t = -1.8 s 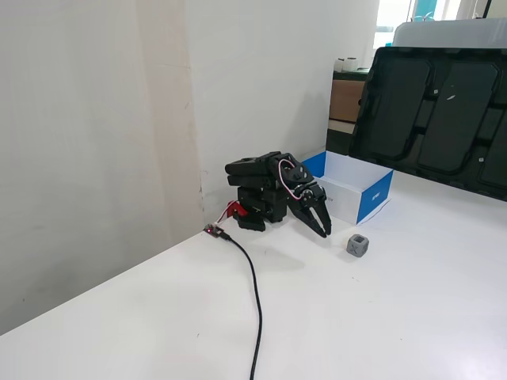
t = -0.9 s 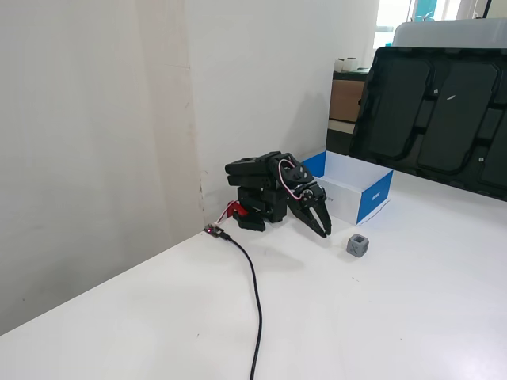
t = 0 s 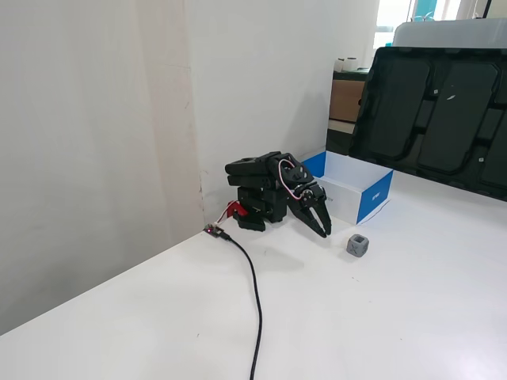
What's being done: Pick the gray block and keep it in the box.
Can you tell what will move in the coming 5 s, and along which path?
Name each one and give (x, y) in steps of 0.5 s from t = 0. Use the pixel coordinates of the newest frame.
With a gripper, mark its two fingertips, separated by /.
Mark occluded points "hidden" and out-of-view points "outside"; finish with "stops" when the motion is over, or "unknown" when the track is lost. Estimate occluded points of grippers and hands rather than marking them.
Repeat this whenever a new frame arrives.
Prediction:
black robot gripper: (325, 237)/(330, 234) (325, 237)/(330, 234) (325, 237)/(330, 234) (325, 237)/(330, 234) (325, 237)/(330, 234) (325, 237)/(330, 234) (325, 237)/(330, 234) (326, 237)/(330, 233) (329, 234)/(334, 231) (332, 231)/(337, 227) (335, 224)/(339, 221)

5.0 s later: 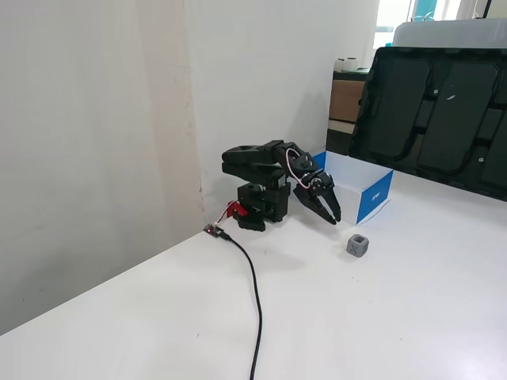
gray block: (357, 245) (357, 245) (357, 245) (358, 246) (359, 246) (360, 244) (378, 199) (363, 155) (344, 150) hidden hidden
black robot gripper: (335, 224)/(339, 221) (338, 230)/(351, 229) (342, 235)/(363, 237) (345, 240)/(370, 243) (349, 243)/(372, 248) (351, 241)/(369, 246) (367, 199)/(387, 197) (355, 160)/(369, 154) (338, 154)/(351, 148) (346, 162)/(355, 157) (354, 170)/(359, 167)

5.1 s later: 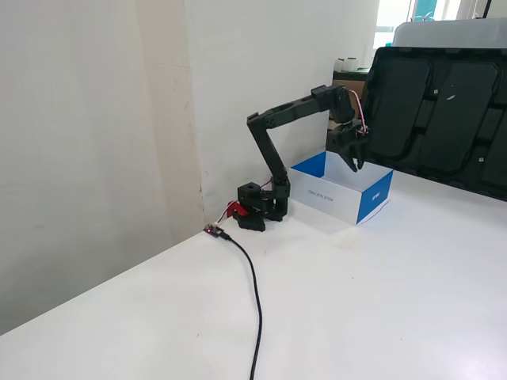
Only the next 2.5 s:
black robot gripper: (356, 172)/(360, 169) (345, 195)/(349, 192) (334, 218)/(339, 215) (327, 233)/(331, 230) (323, 236)/(328, 233) (320, 239)/(325, 236)

